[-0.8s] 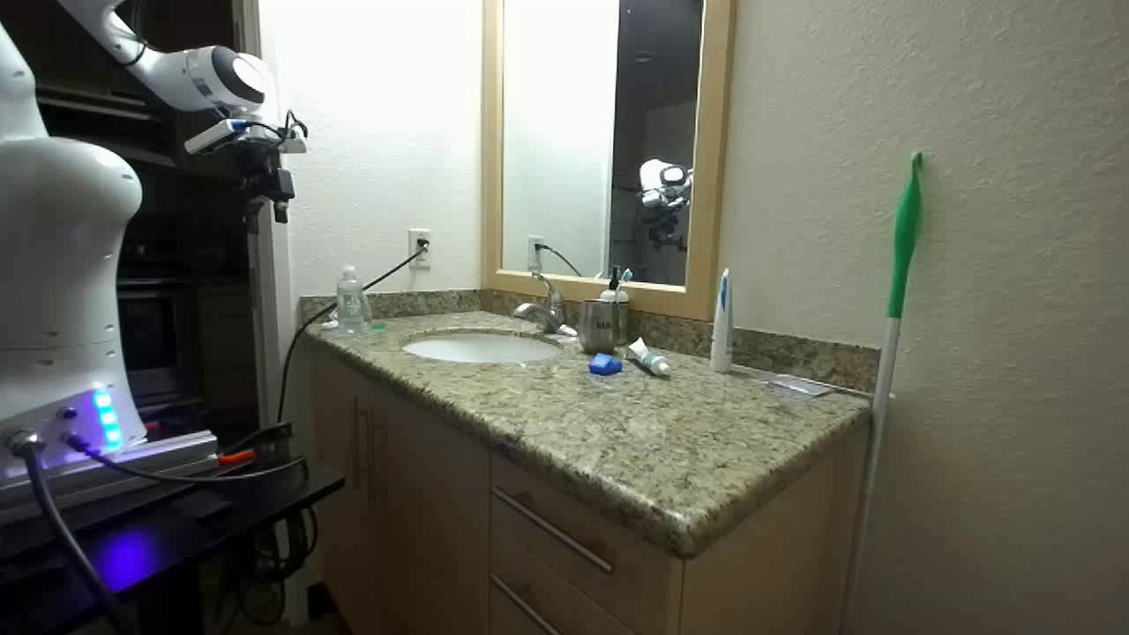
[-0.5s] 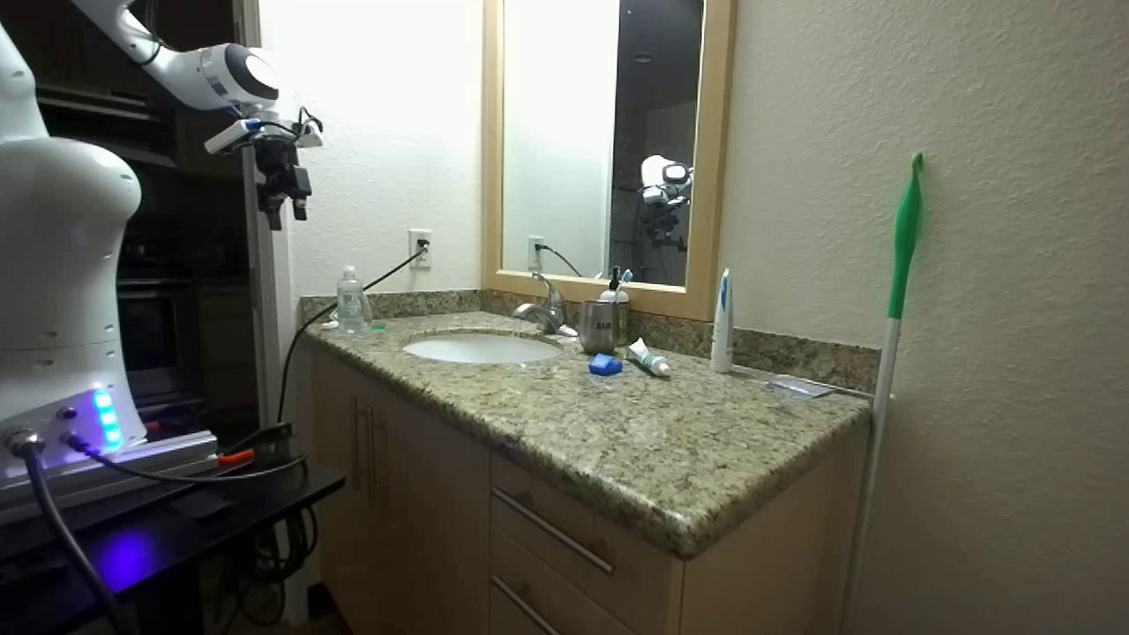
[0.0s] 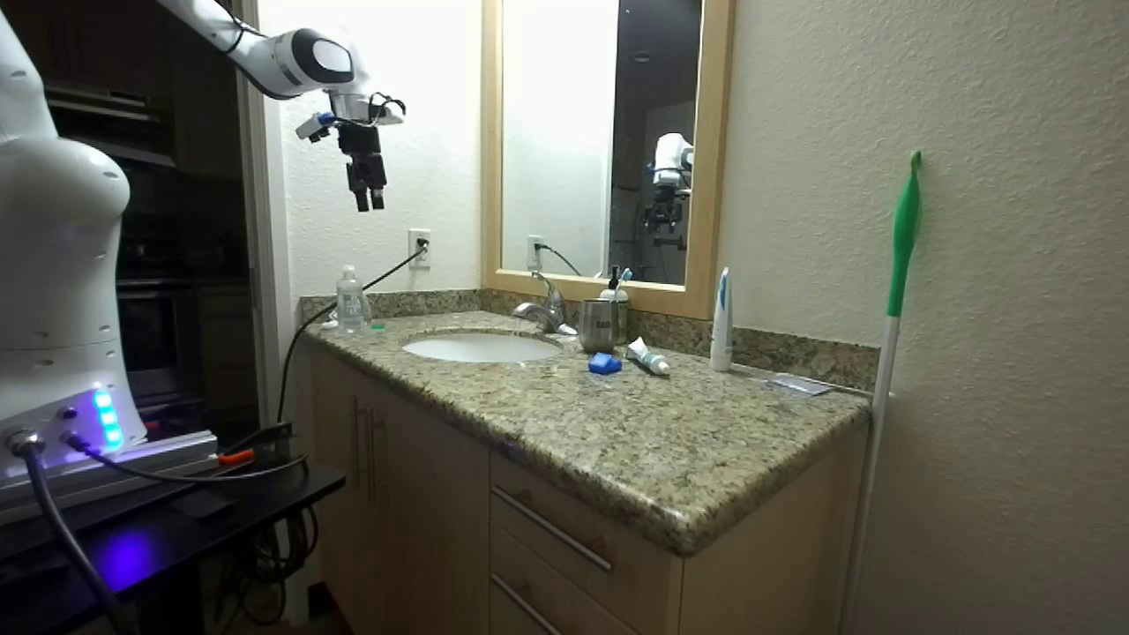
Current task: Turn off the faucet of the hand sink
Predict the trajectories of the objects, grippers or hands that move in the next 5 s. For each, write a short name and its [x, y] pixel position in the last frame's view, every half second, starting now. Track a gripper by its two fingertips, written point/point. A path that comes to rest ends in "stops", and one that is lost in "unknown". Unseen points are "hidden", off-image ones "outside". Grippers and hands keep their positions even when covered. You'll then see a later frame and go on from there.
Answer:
gripper: [381, 210]/[366, 212] [421, 214]/[407, 213] [501, 231]/[487, 229] [518, 232]/[505, 231] [553, 250]/[543, 248] [551, 258]/[542, 257] [545, 272]/[538, 271] [544, 274]/[537, 273] [539, 284]/[533, 285] stops

